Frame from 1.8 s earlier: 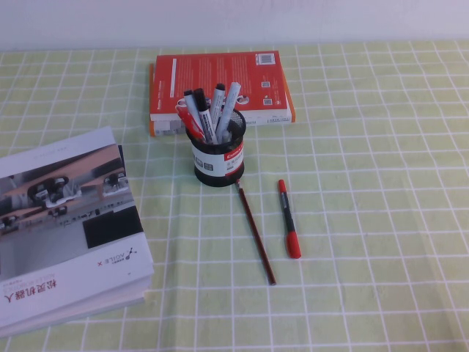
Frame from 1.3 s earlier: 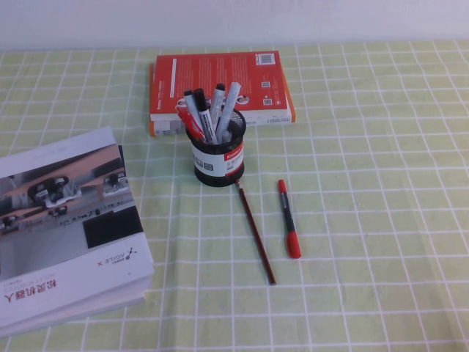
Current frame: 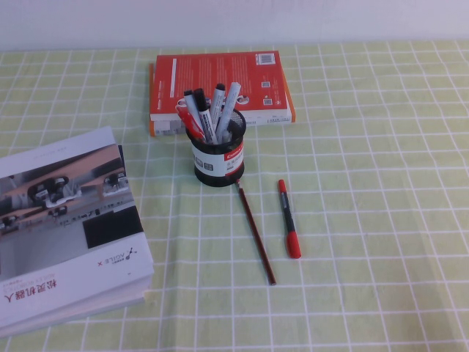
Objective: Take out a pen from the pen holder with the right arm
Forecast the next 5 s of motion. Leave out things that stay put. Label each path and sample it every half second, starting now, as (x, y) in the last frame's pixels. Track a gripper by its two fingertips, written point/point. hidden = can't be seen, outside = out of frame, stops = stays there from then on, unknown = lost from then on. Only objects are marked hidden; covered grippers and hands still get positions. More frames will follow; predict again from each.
black robot gripper: outside outside outside outside (265, 180)/(273, 174) (222, 149)/(246, 127) (211, 142)/(238, 119) (207, 141)/(235, 120) (205, 137)/(233, 118) (206, 131)/(234, 114) (208, 133)/(231, 119)

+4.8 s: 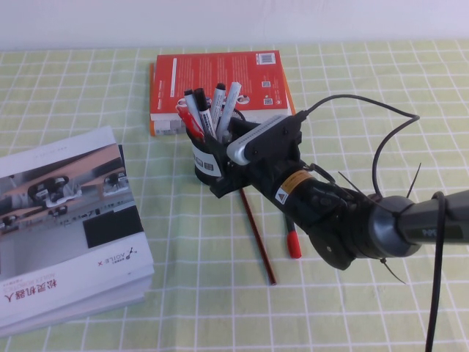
gray pen: (221, 153) (221, 153) (222, 150) (222, 144) (227, 112) (259, 95) (306, 180) (291, 218) (279, 227) (278, 225) (271, 224)
black robot gripper: (206, 135)/(232, 119) (210, 131)/(229, 120) (224, 132)/(230, 122) (222, 124)/(229, 114) (220, 83)/(232, 75) (253, 58)/(268, 49) (297, 141)/(315, 141) (278, 179)/(295, 174) (263, 191)/(279, 186) (260, 193)/(274, 188) (258, 187)/(275, 182)

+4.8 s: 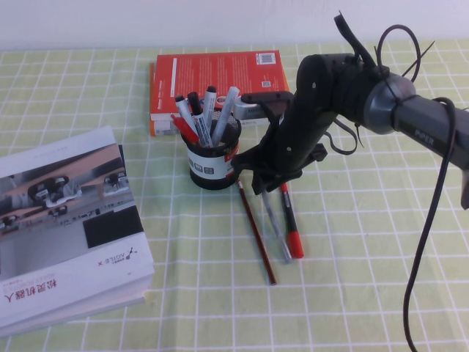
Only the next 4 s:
gray pen: (276, 222) (265, 226) stops
black robot gripper: (256, 193)/(270, 189) (261, 178)/(282, 172) (376, 225)/(394, 220) (463, 275)/(468, 269) outside outside outside outside outside

